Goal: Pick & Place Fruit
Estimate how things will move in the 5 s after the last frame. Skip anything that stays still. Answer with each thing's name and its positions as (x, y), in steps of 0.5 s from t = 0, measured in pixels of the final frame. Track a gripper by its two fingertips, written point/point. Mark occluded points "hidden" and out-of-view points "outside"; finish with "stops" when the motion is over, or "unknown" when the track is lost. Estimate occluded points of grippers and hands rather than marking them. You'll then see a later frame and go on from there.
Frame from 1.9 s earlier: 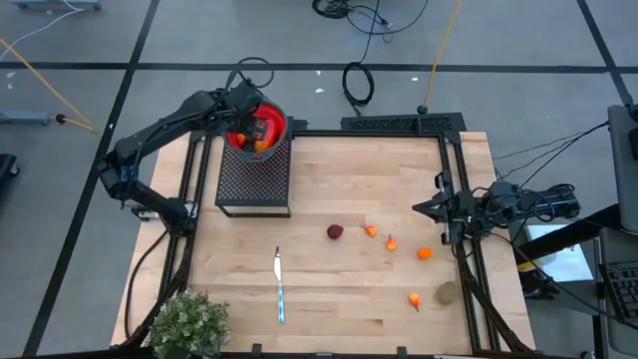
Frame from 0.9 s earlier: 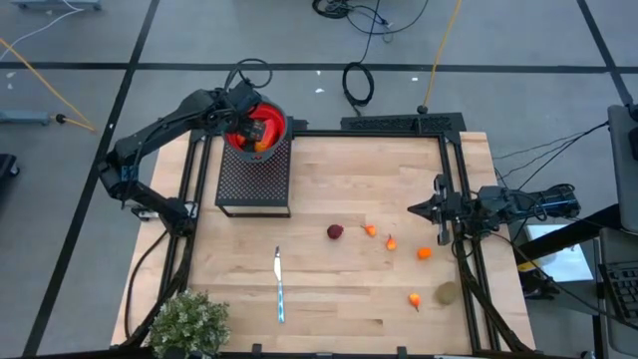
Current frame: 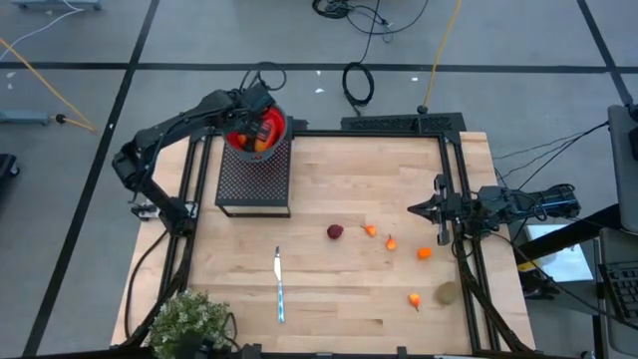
robot's left gripper: (239, 118)/(250, 124) (241, 119)/(252, 125) (238, 117)/(254, 126) (246, 115)/(263, 122) (265, 146)/(279, 155) (272, 171)/(285, 183) (284, 180)/(294, 194) (274, 184)/(280, 199) (257, 192)/(260, 209) (245, 195)/(246, 212) (239, 198)/(238, 215)
robot's right gripper: (408, 209)/(408, 209) (408, 209)/(408, 209) (408, 209)/(408, 209) (408, 209)/(408, 209) (407, 210)/(407, 209) (401, 216)/(401, 216) (397, 222)/(397, 222) (383, 227)/(383, 226) (354, 230)/(353, 225) (332, 238)/(331, 225) (328, 235)/(328, 218)

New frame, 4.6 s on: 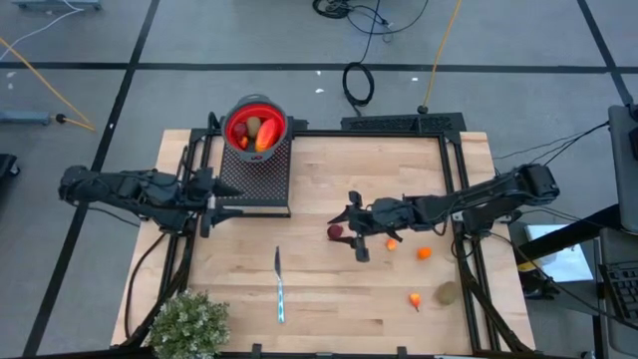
dark red fruit: (335, 231) (335, 231) (335, 231) (335, 231) (335, 232) (334, 231) (335, 219) (339, 212) (342, 220) (344, 227) (346, 227)
robot's left gripper: (243, 195)/(243, 212) (238, 199)/(236, 217) (237, 205)/(235, 222) (237, 205)/(235, 222) (237, 205)/(235, 222) (237, 205)/(235, 221) (238, 204)/(235, 215) (266, 204)/(261, 214) (306, 211)/(305, 225) (327, 217)/(334, 228) (339, 218)/(349, 224)
robot's right gripper: (329, 238)/(328, 223) (329, 234)/(330, 217) (328, 238)/(329, 221) (329, 239)/(330, 221) (329, 240)/(330, 223) (332, 238)/(333, 226) (327, 226)/(328, 214) (334, 219)/(334, 204) (337, 229)/(335, 214) (340, 235)/(337, 219) (341, 234)/(339, 218)

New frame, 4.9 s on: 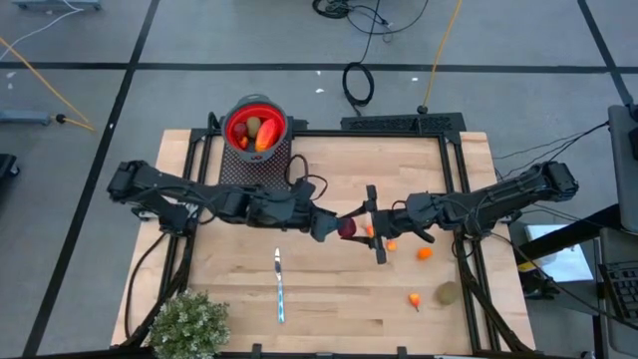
dark red fruit: (346, 227) (346, 226) (347, 224) (347, 224) (347, 225) (345, 225) (344, 226) (346, 226) (350, 214) (347, 190) (324, 154)
robot's left gripper: (338, 216)/(347, 223) (344, 221)/(354, 225) (349, 222)/(359, 224) (349, 222)/(359, 224) (350, 222)/(357, 224) (348, 223)/(355, 225) (346, 226)/(353, 227) (348, 225)/(355, 227) (354, 214)/(360, 215) (354, 188)/(359, 189) (324, 149)/(332, 150)
robot's right gripper: (341, 235)/(339, 219) (341, 235)/(340, 218) (341, 231)/(339, 215) (341, 231)/(340, 215) (341, 232)/(340, 215) (346, 240)/(343, 217) (374, 230)/(373, 209) (399, 213)/(399, 207) (423, 225)/(423, 225) (417, 233)/(417, 233) (409, 234)/(409, 234)

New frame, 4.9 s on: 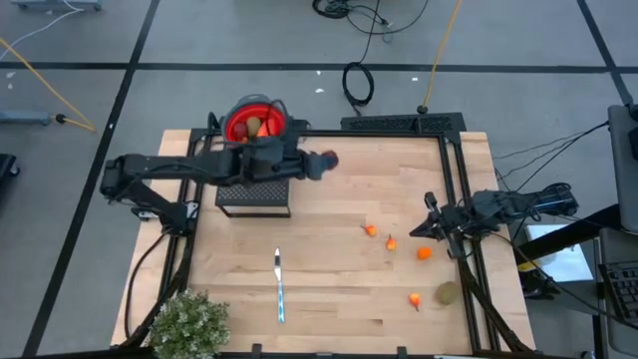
dark red fruit: (328, 161) (308, 129) (279, 124) (263, 117) (259, 124) (254, 131) (251, 136) (250, 139) stops
robot's left gripper: (331, 157)/(338, 158) (309, 126)/(317, 127) (285, 109)/(295, 109) (256, 105)/(268, 106) (246, 120)/(258, 122) (251, 128)/(263, 131) (243, 136)/(255, 139) (244, 136)/(256, 139) (244, 140)/(256, 142) stops

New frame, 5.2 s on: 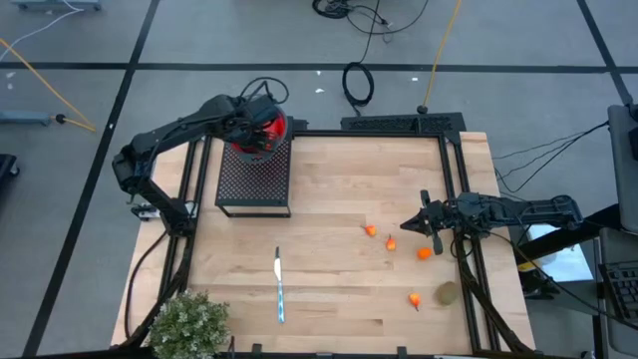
robot's left gripper: (243, 140)/(260, 145) (250, 122)/(268, 125) (269, 127)/(280, 131) (282, 140)/(283, 141) (286, 159)/(286, 159) (270, 170)/(270, 170) (264, 182)/(264, 182) (255, 195)/(255, 195) (245, 200)/(244, 201) (238, 204)/(238, 204) (237, 206)/(237, 206)
robot's right gripper: (401, 227)/(401, 227) (401, 227)/(401, 227) (401, 227)/(401, 227) (401, 227)/(401, 227) (401, 227)/(400, 227) (400, 232)/(400, 231) (395, 231)/(395, 230) (391, 232)/(391, 232) (403, 246)/(403, 246) (416, 254)/(416, 254) (428, 257)/(427, 255)

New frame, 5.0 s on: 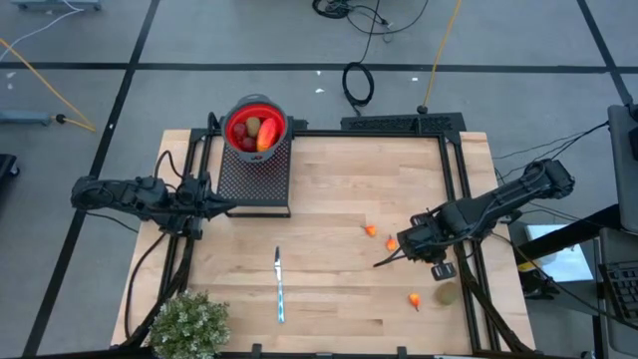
small orange fruit: hidden (424, 253) (424, 253) (424, 253) (424, 253) (424, 253) (424, 253) (424, 253) (424, 252) hidden (379, 243)
robot's left gripper: (237, 206)/(237, 206) (237, 206)/(237, 206) (237, 206)/(237, 206) (237, 206)/(237, 207) (237, 206)/(237, 207) (237, 205)/(237, 206) (237, 205)/(237, 206) (237, 205)/(237, 207) (237, 205)/(237, 206) (237, 201)/(237, 202) (240, 190)/(239, 194)
robot's right gripper: (428, 257)/(427, 255) (432, 262)/(428, 249) (431, 262)/(427, 248) (430, 259)/(426, 244) (429, 259)/(424, 244) (428, 259)/(423, 245) (428, 259)/(424, 245) (428, 258)/(425, 244) (427, 254)/(425, 247) (408, 257)/(406, 251) (380, 248)/(378, 241)

